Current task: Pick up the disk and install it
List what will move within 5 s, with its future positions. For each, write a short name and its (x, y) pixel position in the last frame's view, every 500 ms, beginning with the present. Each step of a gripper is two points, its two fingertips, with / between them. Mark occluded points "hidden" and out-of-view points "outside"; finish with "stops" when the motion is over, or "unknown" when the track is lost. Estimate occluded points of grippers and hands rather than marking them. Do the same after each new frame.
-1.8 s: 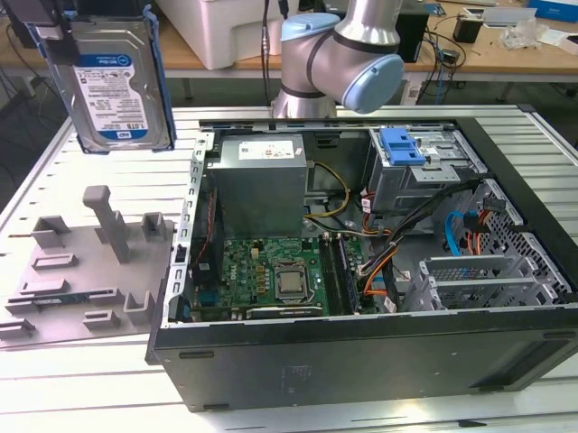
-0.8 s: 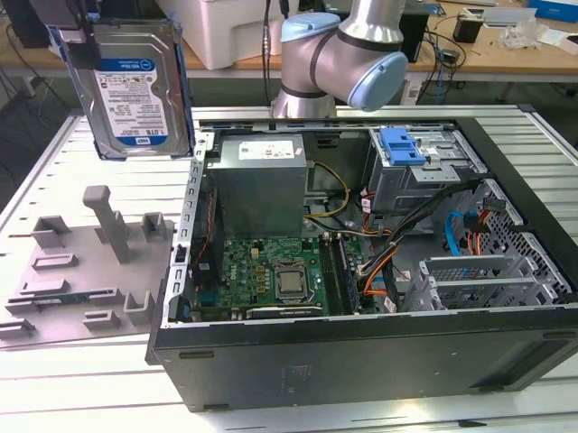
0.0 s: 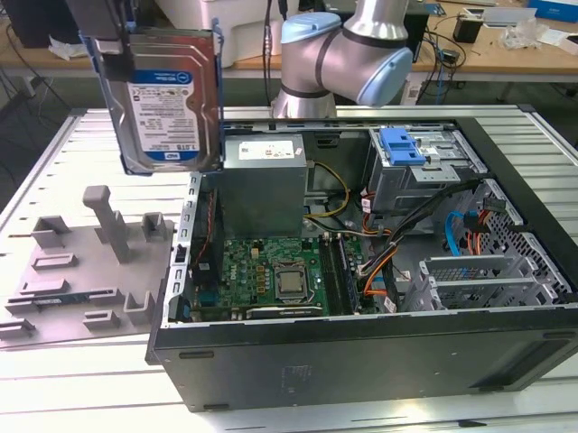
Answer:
hard disk in blue caddy: (163, 100) (185, 101) (208, 102) (231, 103) (259, 104) (289, 106) (318, 107) (345, 109) (360, 111) (376, 113) (392, 115)
gripper: (128, 69)/(123, 82) (150, 70)/(146, 82) (172, 70)/(170, 82) (195, 70)/(194, 82) (229, 70)/(230, 83) (253, 71)/(255, 84) (287, 72)/(292, 85) (315, 74)/(321, 87) (338, 75)/(346, 89) (366, 78)/(376, 92) (374, 79)/(385, 93)

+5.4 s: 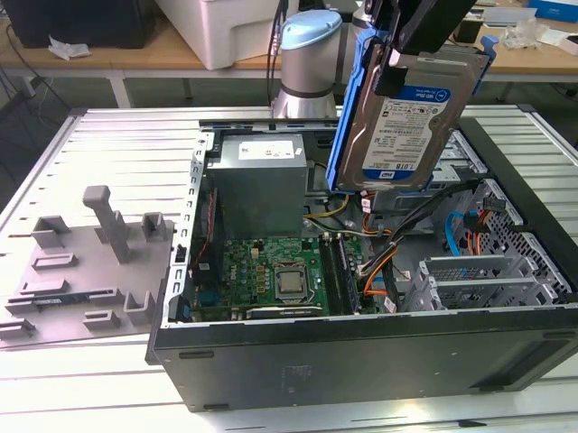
hard disk in blue caddy: (405, 116) (405, 116) (405, 116) (406, 116) (413, 116) (423, 115) (432, 115) (435, 115) (435, 117) stops
gripper: (374, 79)/(385, 93) (374, 79)/(384, 93) (373, 79)/(384, 93) (375, 80)/(386, 94) (380, 81)/(392, 95) (388, 82)/(400, 95) (397, 83)/(409, 97) (397, 84)/(410, 97) (397, 84)/(408, 98) stops

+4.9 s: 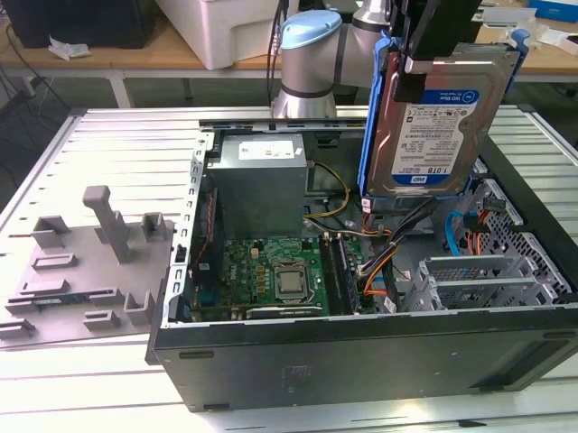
hard disk in blue caddy: (434, 120) (431, 120) (428, 120) (425, 120) (426, 121) (427, 121) (431, 122) (437, 124) (442, 126) (447, 128) (452, 130)
gripper: (397, 85)/(405, 99) (397, 86)/(404, 99) (391, 85)/(399, 99) (389, 86)/(399, 100) (389, 87)/(400, 101) (390, 87)/(400, 101) (395, 88)/(405, 102) (401, 89)/(413, 104) (406, 91)/(418, 106) (411, 93)/(423, 109) (418, 95)/(430, 111)

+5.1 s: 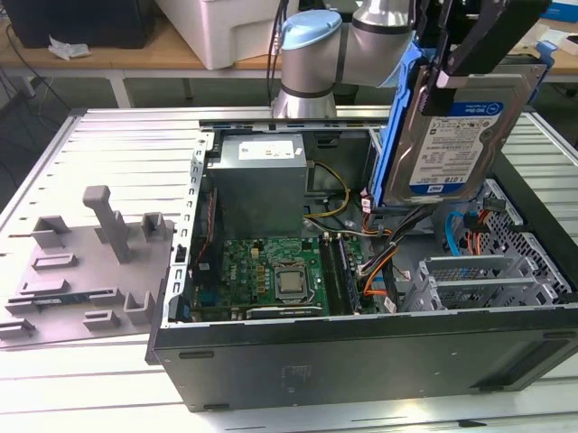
hard disk in blue caddy: (453, 131) (462, 134) (472, 138) (481, 142) (489, 146) (498, 150) (506, 154) (512, 159) (516, 162) stops
gripper: (419, 95)/(432, 112) (429, 98)/(442, 115) (439, 102)/(452, 120) (448, 105)/(462, 123) (457, 109)/(473, 128) (467, 113)/(483, 132) (474, 116)/(491, 135) (481, 121)/(497, 141) (485, 123)/(502, 143) stops

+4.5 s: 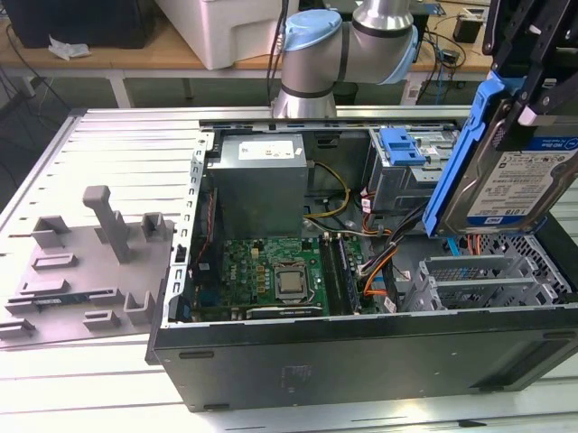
hard disk in blue caddy: (520, 163) (520, 163) (527, 165) (533, 167) (532, 172) (532, 177) (530, 181) (529, 184) (528, 187) (527, 189) (527, 192)
gripper: (489, 124)/(505, 144) (489, 124)/(506, 145) (494, 124)/(510, 145) (504, 128)/(521, 149) (503, 134)/(521, 156) (502, 139)/(519, 160) (501, 143)/(518, 164) (500, 146)/(516, 168) (499, 149)/(515, 171) (498, 152)/(514, 174) (497, 155)/(513, 177)

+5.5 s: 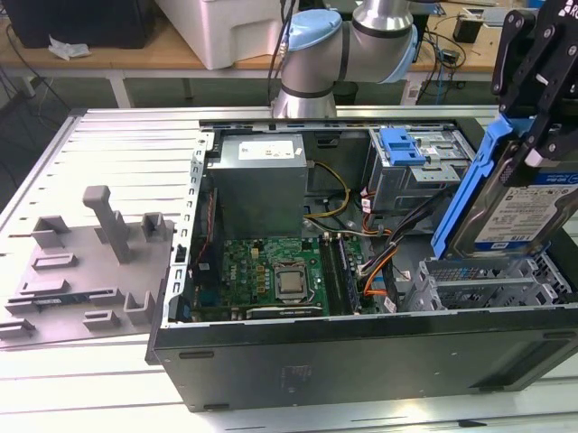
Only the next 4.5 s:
hard disk in blue caddy: (527, 194) (526, 195) (525, 197) (523, 199) (521, 202) (521, 203) stops
gripper: (497, 157)/(513, 179) (496, 160)/(512, 181) (495, 162)/(511, 183) (494, 164)/(509, 186) (492, 167)/(508, 189) (492, 169)/(507, 190) (491, 170)/(506, 192) stops

